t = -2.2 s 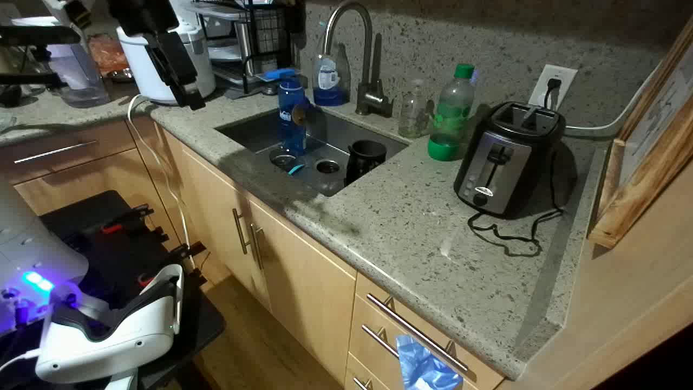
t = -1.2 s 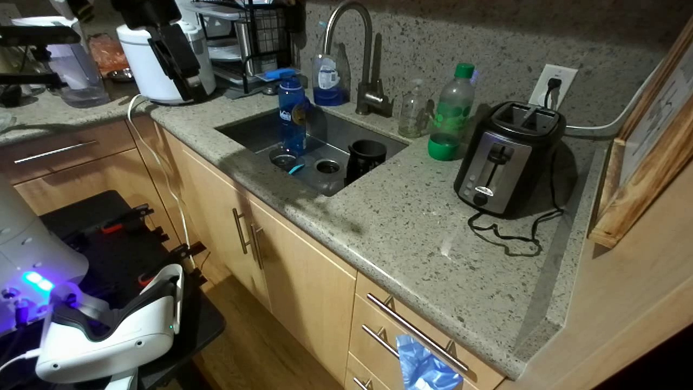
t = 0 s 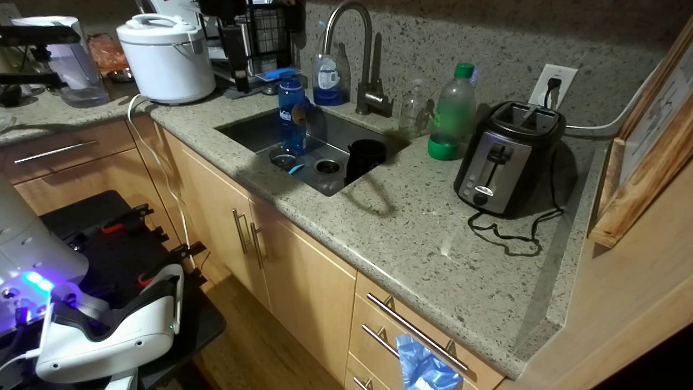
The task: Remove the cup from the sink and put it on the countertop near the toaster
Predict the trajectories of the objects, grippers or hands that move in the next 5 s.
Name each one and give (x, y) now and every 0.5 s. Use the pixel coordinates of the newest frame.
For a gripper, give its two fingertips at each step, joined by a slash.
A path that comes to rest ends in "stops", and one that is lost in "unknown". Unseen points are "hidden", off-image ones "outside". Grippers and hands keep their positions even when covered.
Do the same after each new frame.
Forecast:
gripper: (245, 90)/(238, 78) (253, 86)/(246, 75) (273, 83)/(271, 73) (285, 93)/(286, 85) (286, 92)/(288, 84) (306, 98)/(310, 91) (327, 112)/(332, 107) (349, 114)/(356, 108) (359, 130)/(368, 123) (359, 132)/(367, 125) (361, 142)/(368, 133)

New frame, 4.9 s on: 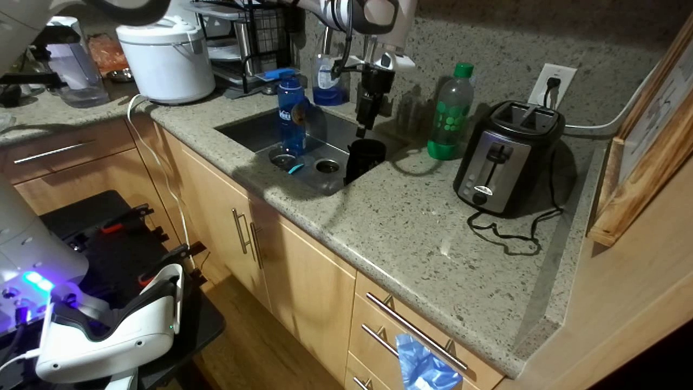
black Jetboil cup: (365, 170) (365, 170) (365, 170) (365, 170) (365, 170) (366, 170) (372, 164) (377, 148) (385, 125) (394, 103) (404, 98)
gripper: (361, 138)/(368, 129) (362, 149)/(368, 140) (364, 154)/(371, 145) (367, 159)/(374, 150) (363, 167)/(370, 158) (365, 169)/(369, 163) (373, 160)/(373, 159) (378, 142)/(379, 142) (384, 120)/(385, 119) (393, 96)/(393, 95) (402, 86)/(403, 85)

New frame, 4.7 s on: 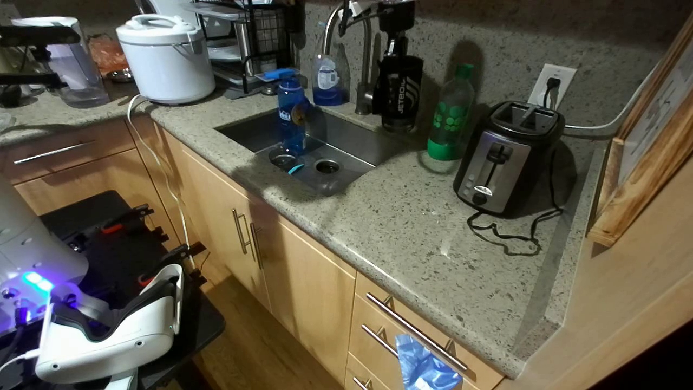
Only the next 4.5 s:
black Jetboil cup: (400, 94) (407, 102) (409, 119) (405, 134) (406, 144) stops
gripper: (397, 87)/(398, 86) (404, 95)/(405, 94) (405, 111)/(406, 110) (399, 125)/(399, 124) (402, 133)/(403, 132) (401, 137)/(402, 136) (401, 137)/(402, 136) (397, 139)/(403, 135) (392, 138)/(407, 128) (396, 116)/(413, 104)

